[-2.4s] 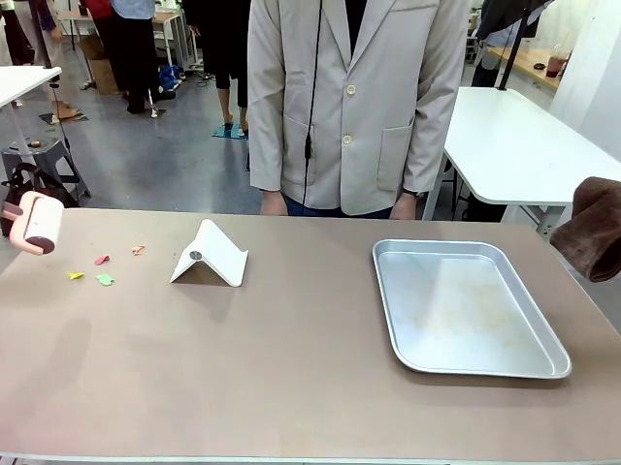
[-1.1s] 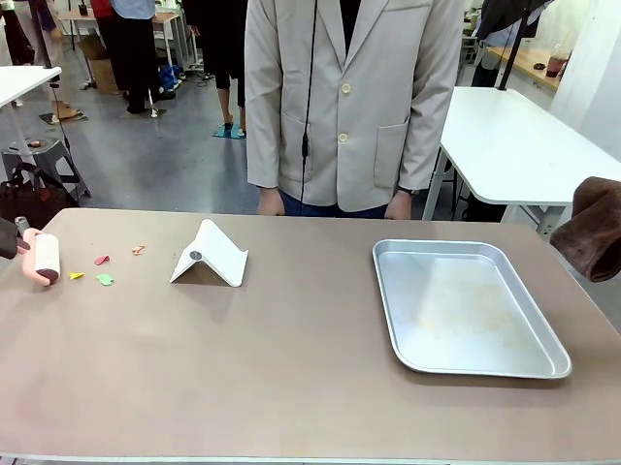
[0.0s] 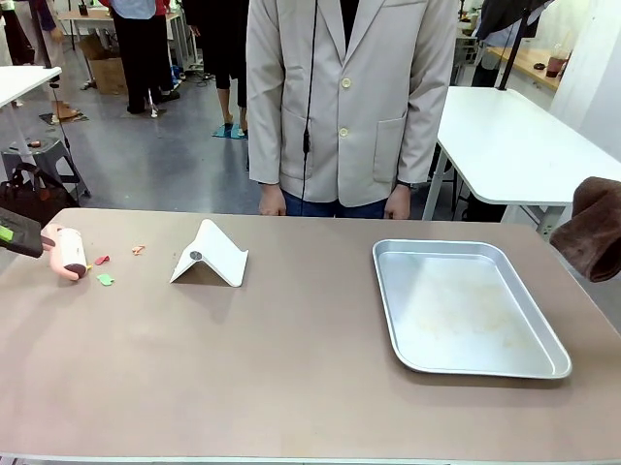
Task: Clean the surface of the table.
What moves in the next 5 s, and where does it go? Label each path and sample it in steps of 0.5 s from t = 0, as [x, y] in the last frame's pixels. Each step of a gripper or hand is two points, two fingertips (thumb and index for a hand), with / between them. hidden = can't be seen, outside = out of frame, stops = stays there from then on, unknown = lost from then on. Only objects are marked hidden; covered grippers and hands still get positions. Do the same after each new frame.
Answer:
pink lint roller: [47, 246] [61, 243] [60, 238] [55, 233] [41, 238] [13, 256] [3, 264] [8, 269] [21, 270] [37, 263] [49, 238]
hand on the left: [283, 213]/[277, 221] [281, 212]/[274, 221] [279, 215]/[272, 225] [278, 219]/[270, 230] stops
hand on the right: [386, 215]/[393, 224] [385, 215]/[391, 224] [386, 218]/[393, 227] [388, 222]/[395, 232] [390, 225]/[397, 235] stops
robot's left gripper: [7, 239]/[1, 243] [25, 242]/[18, 246] [36, 239]/[30, 243] [29, 234]/[23, 238] outside outside outside outside outside outside [5, 221]/outside

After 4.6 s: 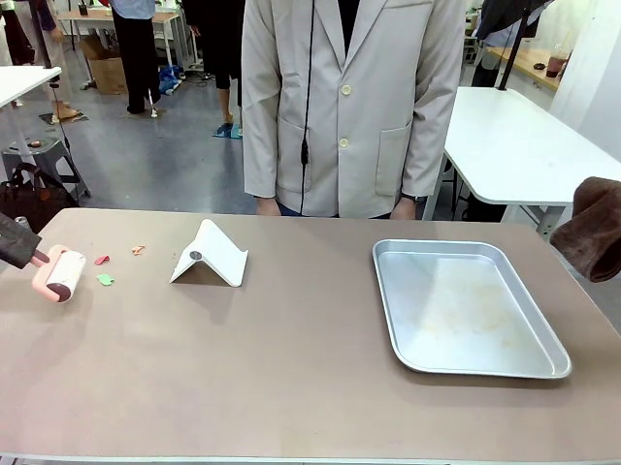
pink lint roller: [41, 262] [49, 238] [51, 235] [49, 239] [59, 238] [68, 237] [78, 237] [92, 239] [108, 240] [120, 243] [127, 243]
yellow paper scrap: hidden hidden hidden hidden hidden hidden hidden [113, 254] [143, 258] [155, 271] [159, 277]
red paper scrap: [102, 260] [102, 260] [102, 260] [102, 260] hidden hidden hidden hidden [122, 250] [140, 249] [153, 252]
robot's left gripper: outside [7, 214]/[1, 219] [12, 220]/[6, 224] [6, 223]/outside [8, 224]/[2, 228] [30, 222]/[23, 226] [41, 223]/[35, 227] [57, 226]/[51, 231] [76, 225]/[70, 230] [85, 225]/[79, 231] [95, 222]/[90, 227]

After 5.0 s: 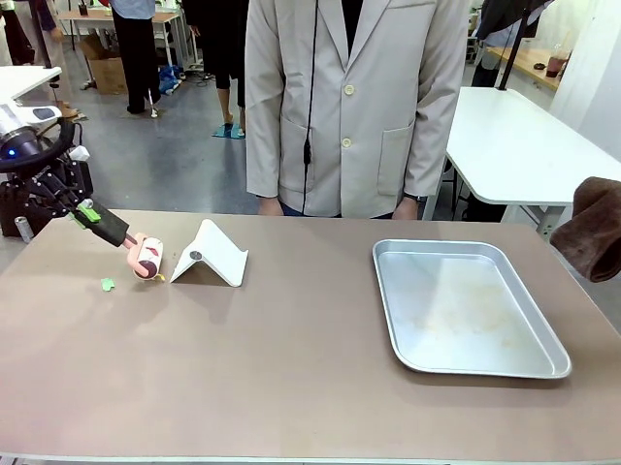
pink lint roller: [127, 243] [113, 217] [42, 199] [6, 206] hidden hidden [17, 250] [31, 267] [40, 272] [45, 272] [54, 273]
yellow paper scrap: [159, 277] [149, 251] [78, 228] [14, 227] [2, 239] [3, 245] [32, 269] [65, 298] [78, 305] [82, 304] [87, 303]
red paper scrap: [153, 252] [140, 225] [78, 200] hidden hidden hidden [22, 246] [52, 271] [67, 279] [76, 279] [82, 280]
robot's left gripper: [95, 222]/[90, 227] [76, 199]/[71, 205] outside outside outside outside outside outside outside outside outside

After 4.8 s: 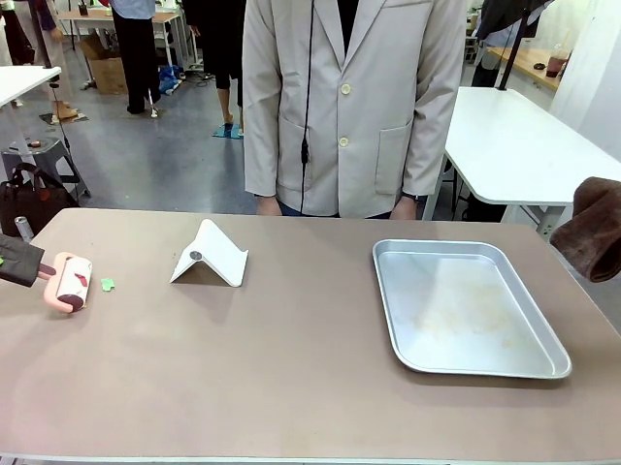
pink lint roller: [49, 273] [62, 272] [76, 271] [89, 269] [93, 263] [63, 246] [26, 233] [14, 239] [9, 241] stops
yellow paper scrap: [83, 306] [93, 298] [103, 290] [113, 282] [121, 278] [86, 257] [49, 237] hidden hidden hidden hidden
orange paper scrap: hidden hidden hidden [124, 253] [133, 252] [105, 227] [59, 204] [24, 206] [11, 207] stops
robot's left gripper: outside [2, 268]/outside [16, 268]/[10, 272] [44, 266]/[37, 270] [57, 261]/[51, 265] outside outside outside outside stops

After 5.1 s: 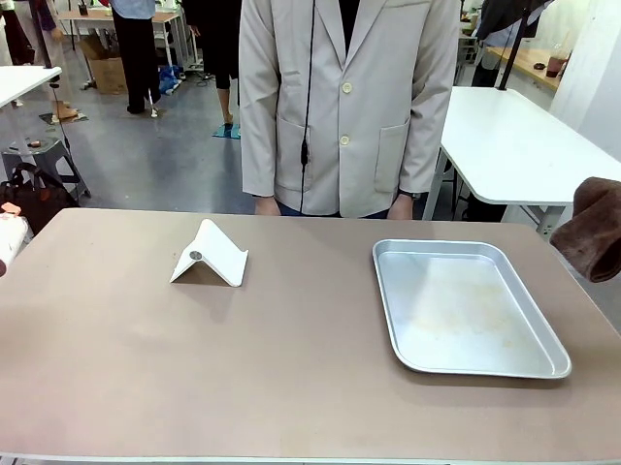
pink lint roller: [9, 241] [15, 238] [33, 234] [68, 228] [126, 222] [145, 227] [164, 232] [184, 233] [205, 234] [225, 234] [230, 233]
brown cloth: [593, 229] [580, 226] [518, 223] [434, 222] [376, 232] [358, 235] [339, 237] [331, 245] [326, 254] [320, 263] [320, 264]
yellow paper scrap: hidden hidden [34, 238] [97, 249] [162, 240] [177, 245] [192, 250] [209, 253] [226, 256] [243, 259] [249, 257]
orange paper scrap: [11, 207] [26, 201] [65, 195] [128, 203] [180, 201] [195, 206] [210, 212] [226, 219] [242, 226] [257, 232] [261, 232]
robot's left gripper: outside outside outside outside [65, 213]/[63, 221] [109, 221]/[106, 227] [110, 221]/[106, 227] [140, 210]/[135, 216] [167, 204]/[161, 208] [197, 215]/[190, 218] [207, 217]/[200, 220]
robot's right gripper: outside outside [529, 198]/[532, 194] [437, 197]/[438, 194] [375, 212]/[374, 210] [335, 215]/[333, 212] [335, 216]/[334, 213] [323, 223]/[322, 221] [318, 241]/[316, 239] [317, 243]/[315, 241] [317, 246]/[316, 245]

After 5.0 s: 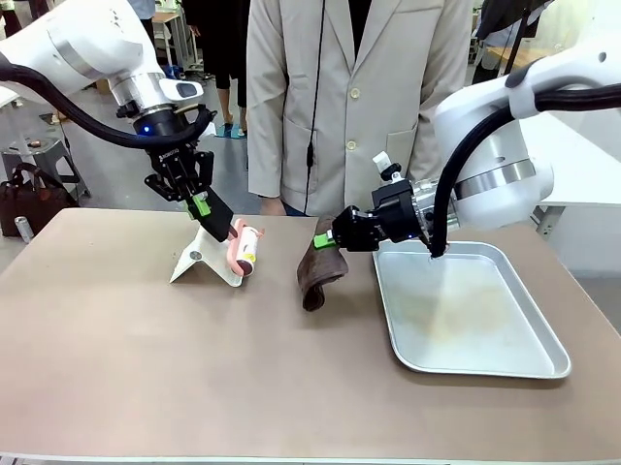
pink lint roller: [230, 233] [226, 236] [226, 239] [226, 241] [227, 242] [226, 242] [223, 243] stops
brown cloth: [320, 264] [321, 265] [321, 265] [321, 265] [321, 265] [321, 265] [321, 265] [321, 265] [321, 266] [322, 272] [325, 286]
robot's left gripper: [207, 217]/[200, 220] [205, 219]/[198, 222] [204, 222]/[197, 225] [206, 224]/[199, 227] [207, 225]/[200, 227] [205, 224]/[198, 227] [198, 227]/[192, 230] [195, 227]/[188, 230] stops
robot's right gripper: [317, 246]/[316, 245] [319, 247]/[317, 245] [319, 247]/[318, 245] [319, 247]/[318, 245] [319, 247]/[317, 245] [319, 247]/[317, 245] [319, 247]/[317, 245] [319, 247]/[317, 245] [319, 247]/[317, 246] [319, 251]/[317, 250] [326, 273]/[323, 271]

